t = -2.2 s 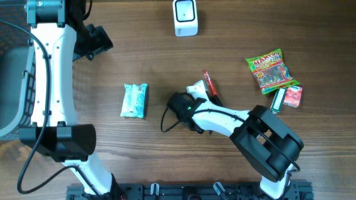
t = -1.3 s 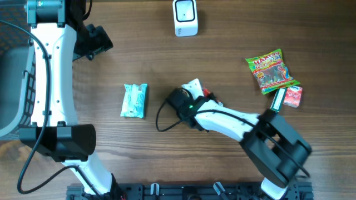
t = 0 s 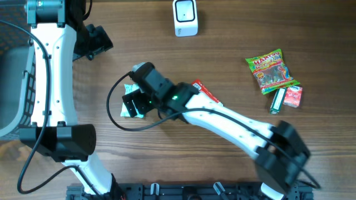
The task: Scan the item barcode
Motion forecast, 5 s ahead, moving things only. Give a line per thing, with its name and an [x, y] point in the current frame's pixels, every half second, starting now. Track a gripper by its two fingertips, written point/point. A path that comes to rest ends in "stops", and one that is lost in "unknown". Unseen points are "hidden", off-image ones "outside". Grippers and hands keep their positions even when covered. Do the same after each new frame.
teal packet: [134, 101] [134, 102] [144, 104] [153, 106] [163, 108] stops
robot's left gripper: [74, 64]/[104, 50] [74, 64]/[104, 50] [74, 64]/[104, 50] [74, 64]/[104, 50] [73, 54]/[103, 40] [109, 58]/[113, 56] [147, 88]/[147, 88] [125, 79]/[125, 79] [132, 99]/[132, 99] [155, 114]/[155, 114] [156, 114]/[156, 114]
robot's right gripper: [125, 102]/[150, 90] [136, 106]/[152, 100] [168, 99]/[186, 90] [159, 96]/[181, 90] [159, 109]/[175, 107] [161, 104]/[181, 105] [161, 107]/[182, 108] [161, 105]/[182, 106] [159, 102]/[179, 104] [161, 104]/[180, 107] [162, 108]/[177, 111]

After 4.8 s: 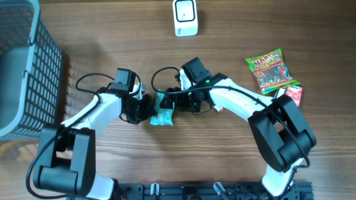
teal packet: [163, 108] [163, 107] [162, 107] [162, 106] [162, 107] [162, 108] [162, 108] [162, 108] [162, 108] [164, 109] [188, 82]
robot's left gripper: [156, 114]/[156, 114] [155, 114]/[155, 114] [154, 115]/[154, 114] [154, 115]/[154, 115] [152, 116]/[152, 116] [157, 116]/[158, 116] [161, 117]/[161, 117] [149, 108]/[149, 108] [148, 108]/[148, 108] [114, 75]/[123, 70] [91, 82]/[117, 66]
robot's right gripper: [161, 106]/[179, 109] [159, 105]/[171, 108] [162, 104]/[169, 105] [163, 106]/[167, 107] [164, 108]/[167, 109] [165, 108]/[166, 109] [165, 108]/[166, 109] [165, 109]/[166, 109] [165, 109]/[166, 109] [166, 110]/[166, 110] [194, 94]/[195, 94]

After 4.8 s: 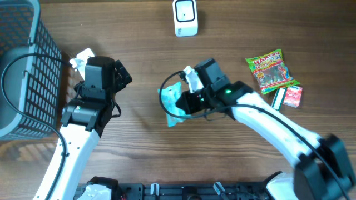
teal packet: [174, 104] [216, 39] [182, 2] hidden [193, 4] [187, 7] [188, 8] [187, 8] [217, 46] [246, 85] [251, 93]
robot's right gripper: [179, 104]/[180, 104] [224, 39]/[225, 39] [193, 3]/[194, 2] outside outside outside [187, 5]/[188, 4] [185, 5]/[185, 5] [228, 4]/[229, 4] [246, 80]/[247, 80] [230, 88]/[252, 87]

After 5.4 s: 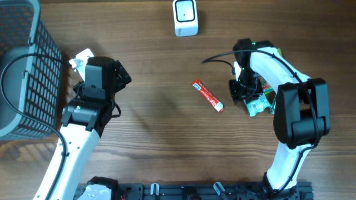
teal packet: [255, 99] [258, 97] [261, 94] stops
red stick sachet: [207, 96] [207, 96] [207, 96] [207, 95] [207, 94] [207, 94] [207, 94] [206, 94] [207, 92] [200, 91] [192, 89]
robot's left gripper: [91, 82]/[117, 66] [91, 82]/[117, 66] [91, 82]/[117, 66] [91, 82]/[117, 66] [91, 82]/[117, 66] [91, 82]/[117, 66] [91, 82]/[117, 66] [91, 82]/[117, 66] [91, 82]/[117, 66] [109, 83]/[129, 72] [157, 92]/[172, 83]
robot's right gripper: [236, 103]/[246, 103] [237, 100]/[248, 98] [218, 105]/[226, 103] [218, 104]/[223, 103] [217, 92]/[229, 90] [213, 100]/[226, 99] [215, 102]/[226, 101] [215, 102]/[223, 102] [218, 103]/[220, 103] [220, 104]/[220, 104] [208, 102]/[208, 102]

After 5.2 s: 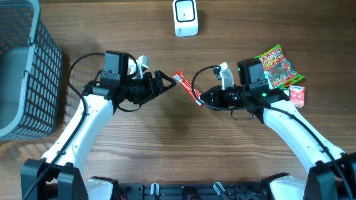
red stick sachet: [189, 88] [179, 88] [171, 86] [170, 85] [175, 91] [175, 90] [175, 90] [176, 90] [177, 90] [187, 98] [210, 76]
robot's left gripper: [160, 92]/[175, 83] [169, 83]/[180, 77] [175, 80]/[175, 80] [179, 81]/[179, 81] [182, 82]/[182, 82] [183, 82]/[183, 82] [183, 82]/[183, 82] [183, 82]/[183, 82] [184, 83]/[184, 83] [161, 60]/[165, 60] [106, 70]/[117, 56]
robot's right gripper: [201, 97]/[201, 97] [191, 98]/[191, 98] [182, 100]/[186, 98] [189, 101]/[188, 99] [180, 112]/[179, 110] [180, 110]/[179, 110] [178, 105]/[179, 104] [177, 102]/[178, 101] [179, 103]/[179, 103] [187, 110]/[187, 110] [211, 88]/[212, 88]

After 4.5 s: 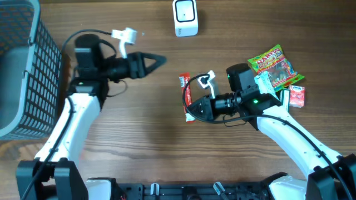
red stick sachet: [187, 98] [210, 76] [212, 61] [211, 62] [211, 49] [211, 34] hidden hidden hidden hidden hidden
robot's left gripper: [161, 60]/[165, 60] [106, 70]/[117, 56] [96, 74]/[110, 55] [94, 71]/[111, 56] [98, 69]/[125, 63] stops
robot's right gripper: [187, 110]/[187, 110] [211, 88]/[212, 88] [213, 73]/[213, 73] [214, 77]/[214, 76] [213, 74]/[213, 74] [217, 35]/[217, 35] [205, 12]/[205, 12] [201, 13]/[201, 13] [204, 15]/[204, 15] [206, 17]/[206, 17] [222, 19]/[222, 19]

